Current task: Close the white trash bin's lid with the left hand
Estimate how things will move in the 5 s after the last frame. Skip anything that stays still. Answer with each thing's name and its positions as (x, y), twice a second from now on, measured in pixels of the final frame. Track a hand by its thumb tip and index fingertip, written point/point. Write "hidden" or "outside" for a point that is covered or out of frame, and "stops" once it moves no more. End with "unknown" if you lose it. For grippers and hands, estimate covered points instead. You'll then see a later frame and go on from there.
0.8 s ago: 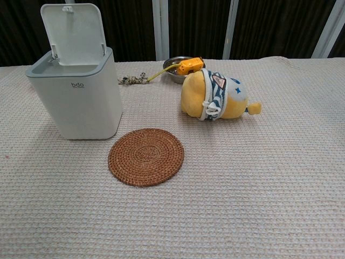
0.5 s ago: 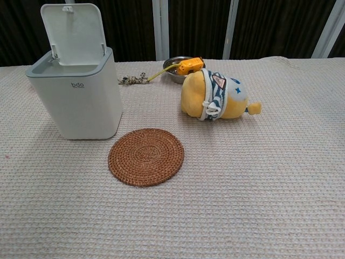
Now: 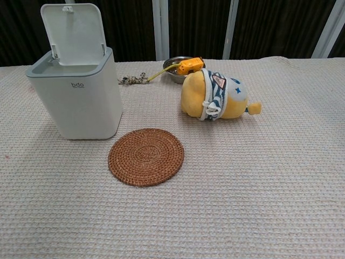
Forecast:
white trash bin lid: (75, 35) (75, 35) (75, 35) (75, 35) (72, 35) (66, 47) (67, 55) (69, 59) stops
left black robot hand: outside outside outside (50, 6)/(81, 11) (45, 12)/(71, 13) (30, 33)/(58, 35) (22, 47)/(53, 53) (25, 55)/(56, 62) (29, 63)/(58, 69) (30, 32)/(62, 25) outside

